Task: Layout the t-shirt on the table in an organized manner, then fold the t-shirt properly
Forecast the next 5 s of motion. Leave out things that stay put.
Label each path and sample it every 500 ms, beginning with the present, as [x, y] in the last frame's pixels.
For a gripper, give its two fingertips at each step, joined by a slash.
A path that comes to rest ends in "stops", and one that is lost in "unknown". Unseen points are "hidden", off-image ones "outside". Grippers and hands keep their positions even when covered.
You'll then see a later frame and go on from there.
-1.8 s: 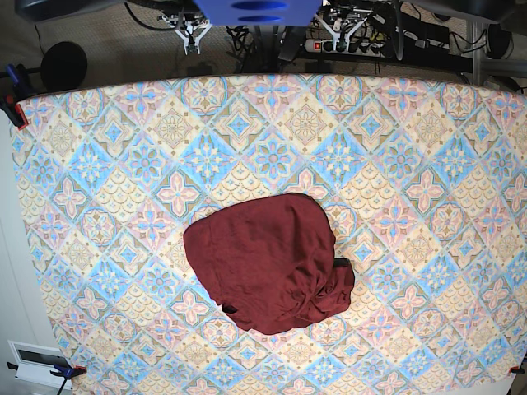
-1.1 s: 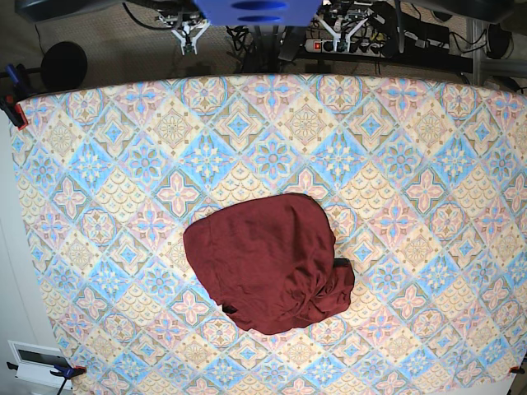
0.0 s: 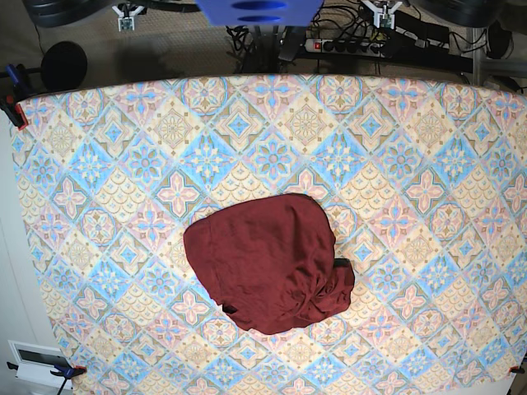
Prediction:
maroon t-shirt: [268, 263] [268, 263] [268, 263] [268, 263] [268, 263] [268, 263] [269, 263] [267, 262] [238, 250] [199, 230] [198, 230]
robot's left gripper: [367, 13]/[367, 12] [366, 29]/[365, 29] [363, 61]/[361, 60] [362, 143]/[356, 142] [369, 176]/[362, 175] [370, 175]/[364, 174] [370, 175]/[363, 174] [370, 174]/[364, 174] [346, 203]/[339, 201] [343, 236]/[337, 235] [328, 265]/[310, 264]
robot's right gripper: [144, 7]/[144, 7] [119, 46]/[119, 46] [121, 90]/[121, 90] [174, 171]/[174, 171] [185, 232]/[177, 234] [202, 272]/[184, 277] [208, 244]/[190, 249] [211, 273]/[211, 273] [132, 241]/[132, 241] [60, 224]/[60, 224] [55, 220]/[55, 220]

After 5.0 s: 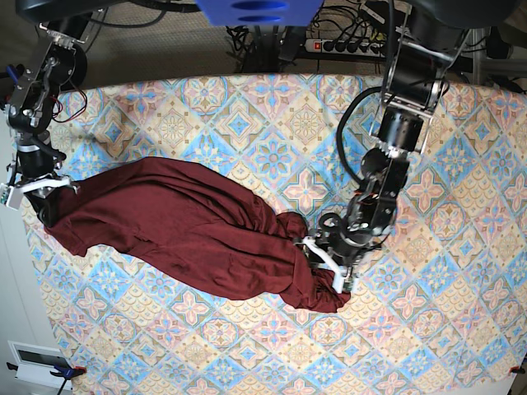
maroon t-shirt: [198, 230] [200, 230] [204, 231] [207, 232] [207, 233] [214, 238] [243, 247] [270, 245] [267, 236] stops
robot's left gripper: [328, 265]/[310, 264] [282, 277]/[281, 277] [328, 388]/[327, 388] [311, 296]/[298, 293] [290, 235]/[274, 229] [300, 277]/[299, 276] [407, 333]/[406, 333] [442, 304]/[440, 305] [424, 288]/[410, 290] [388, 203]/[374, 204] [372, 225]/[371, 225]
robot's right gripper: [55, 220]/[55, 220] [65, 219]/[64, 219] [88, 218]/[87, 217] [94, 218]/[93, 218] [95, 218]/[94, 218] [93, 219]/[92, 219] [90, 228]/[89, 228] [88, 237]/[88, 237] [90, 224]/[89, 224] [100, 223]/[99, 223] [100, 222]/[100, 222]

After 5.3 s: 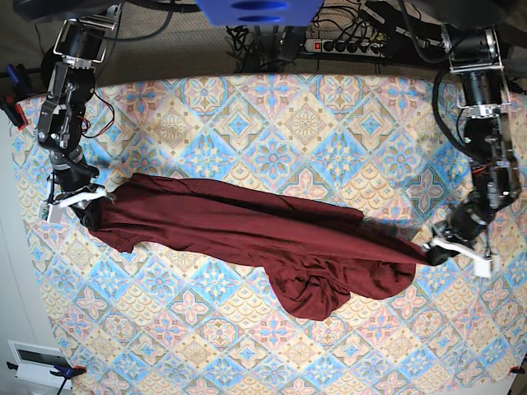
maroon t-shirt: [269, 239] [292, 239] [287, 255] [278, 259] [277, 258] [278, 258] [278, 258] [278, 257] [279, 255] [281, 248] [287, 243]
robot's left gripper: [425, 263]/[424, 263] [491, 265]/[490, 265] [466, 287]/[466, 287] [441, 301]/[436, 303] [409, 263]/[393, 266] [330, 208]/[314, 207] [369, 214]/[353, 216] [350, 219]/[335, 222] [335, 207]/[333, 207] [365, 174]/[364, 174] [395, 104]/[394, 103]
robot's right gripper: [99, 223]/[98, 223] [121, 226]/[120, 226] [112, 279]/[112, 278] [107, 303]/[103, 300] [121, 259]/[111, 254] [126, 238]/[116, 235] [121, 230]/[110, 227] [121, 232]/[110, 229] [120, 232]/[109, 228] [121, 231]/[110, 228] [130, 219]/[119, 216]

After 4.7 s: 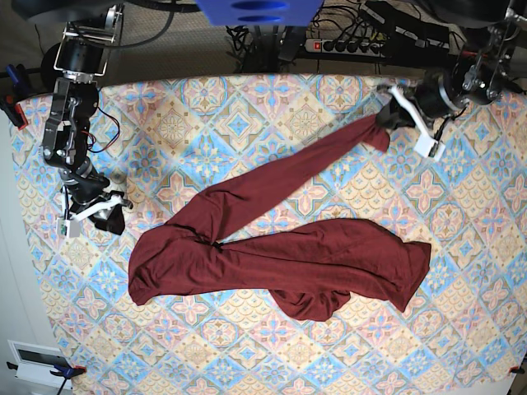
maroon t-shirt: [282, 244] [291, 242] [301, 239] [301, 240] [300, 241] [299, 242] [297, 242] [295, 241] [285, 239] [247, 225] [245, 225]
robot's left gripper: [376, 128]/[375, 127] [452, 148]/[451, 148] [469, 127]/[469, 128] [474, 137]/[473, 138] [448, 145]/[447, 145] [443, 157]/[441, 157] [436, 165]/[430, 164] [451, 166]/[436, 166] [447, 176]/[431, 177] [435, 229]/[419, 231] [370, 243]/[355, 244]
robot's right gripper: [123, 228]/[112, 225] [155, 212]/[143, 211] [176, 203]/[164, 204] [191, 212]/[173, 217] [171, 223]/[151, 227] [177, 216]/[155, 219] [168, 220]/[146, 222] [174, 218]/[154, 218] [108, 247]/[107, 246] [56, 222]/[55, 222] [55, 226]/[54, 226]

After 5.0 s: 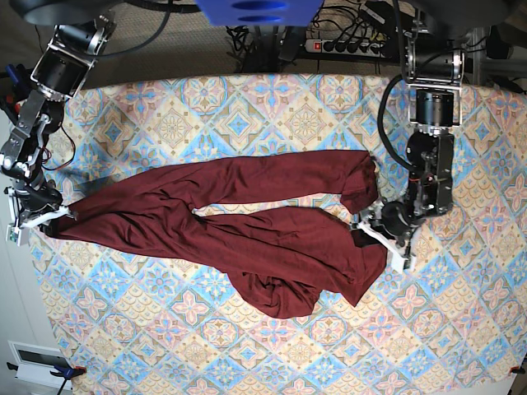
maroon t-shirt: [245, 225] [243, 225] [242, 228] [251, 232] [264, 232] [261, 272] [236, 339] [240, 315] [256, 278] [267, 271] [272, 270]
robot's left gripper: [370, 243]/[355, 244] [343, 243]/[332, 244] [378, 288]/[377, 288] [461, 303]/[460, 303] [499, 266]/[498, 267] [440, 343]/[440, 344] outside [460, 341]/[460, 341] [456, 220]/[455, 221] [455, 204]/[455, 205] [450, 226]/[450, 226]
robot's right gripper: [55, 226]/[54, 226] [55, 226]/[54, 225] [55, 226]/[54, 226] [61, 253]/[59, 253] [54, 246]/[53, 246] [66, 312]/[65, 311] outside [47, 326]/[46, 325] [70, 273]/[68, 273] [88, 299]/[87, 299] [154, 293]/[143, 296]

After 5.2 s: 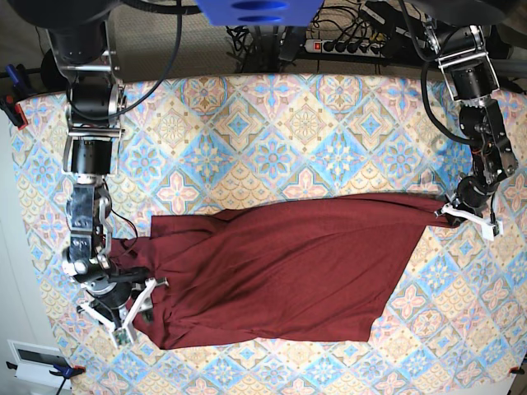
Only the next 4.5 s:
maroon t-shirt: [271, 271] [267, 271] [267, 271] [267, 271] [267, 269] [266, 261] [265, 253] [277, 266] stops
robot's right gripper: [147, 306]/[131, 310] [163, 231]/[148, 237] [171, 216]/[156, 219] [169, 221]/[148, 223] [157, 214]/[156, 214] [156, 204]/[155, 204] [172, 198]/[172, 199] [236, 280]/[235, 280] [214, 236]/[204, 244] [166, 203]/[154, 207]

